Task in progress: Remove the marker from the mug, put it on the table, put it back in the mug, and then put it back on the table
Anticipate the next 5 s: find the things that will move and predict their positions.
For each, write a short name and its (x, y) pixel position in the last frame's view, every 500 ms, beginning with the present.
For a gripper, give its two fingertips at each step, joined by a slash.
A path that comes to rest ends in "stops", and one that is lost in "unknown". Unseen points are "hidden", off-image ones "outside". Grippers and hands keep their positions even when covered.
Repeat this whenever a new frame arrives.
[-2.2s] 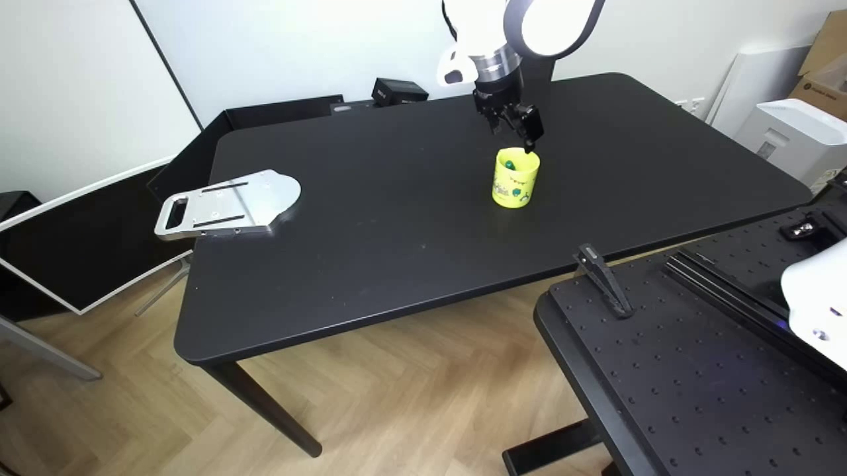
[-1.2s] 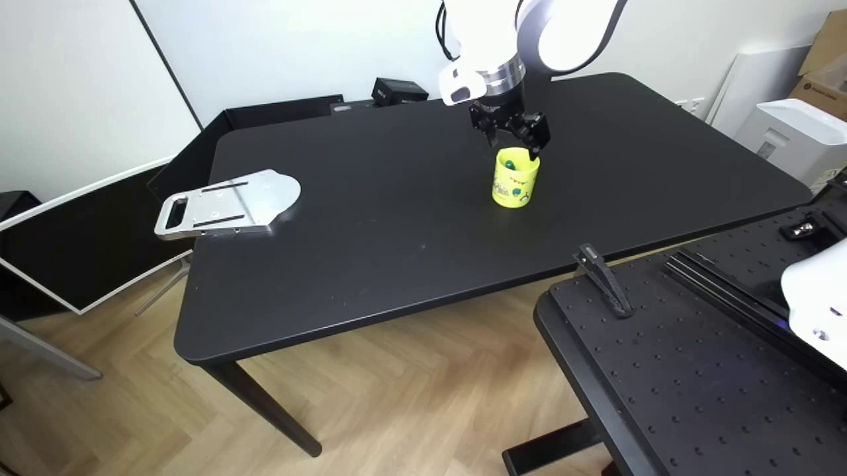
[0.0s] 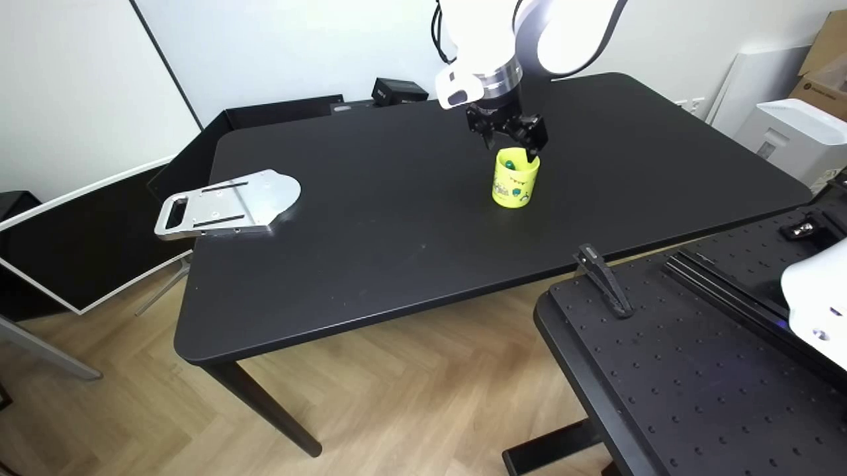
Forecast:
green marker: (515, 180) (515, 180) (515, 180) (513, 179) (511, 177) (508, 176) (501, 163) (495, 146) (492, 123) (492, 104) (484, 99)
gripper: (490, 146)/(527, 158) (487, 146)/(525, 158) (484, 152)/(523, 163) (489, 157)/(518, 166) (497, 161)/(506, 164) (496, 160)/(504, 162) (487, 150)/(495, 152) (484, 129)/(492, 132) (483, 108)/(491, 110) (483, 87)/(490, 89) (476, 72)/(484, 75)

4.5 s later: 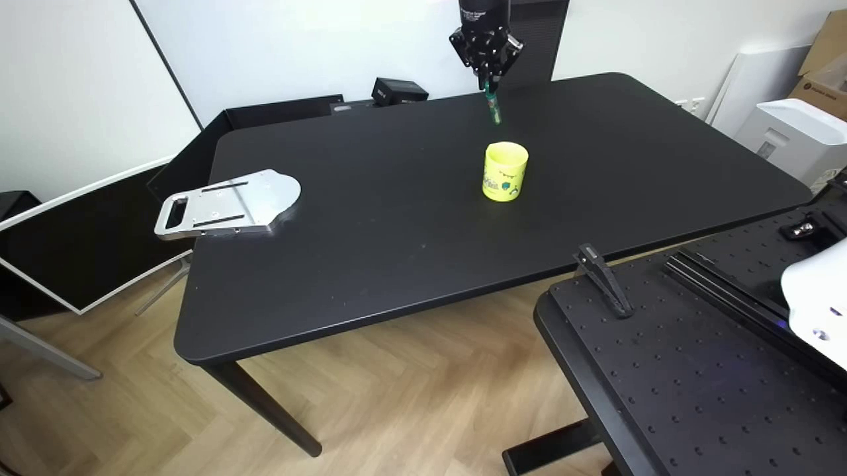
green marker: (492, 103) (484, 98) (476, 94) (476, 94) (477, 93) (479, 86) (474, 88) (472, 100) (470, 113) (473, 119) (477, 126)
gripper: (483, 86)/(490, 88) (475, 72)/(483, 75) (469, 82)/(475, 85) (468, 82)/(475, 85) (469, 83)/(476, 86) (471, 74)/(477, 77) (466, 76)/(473, 79) (464, 89)/(471, 92) (461, 103)/(466, 106) (457, 114)/(462, 117) (461, 123)/(466, 126)

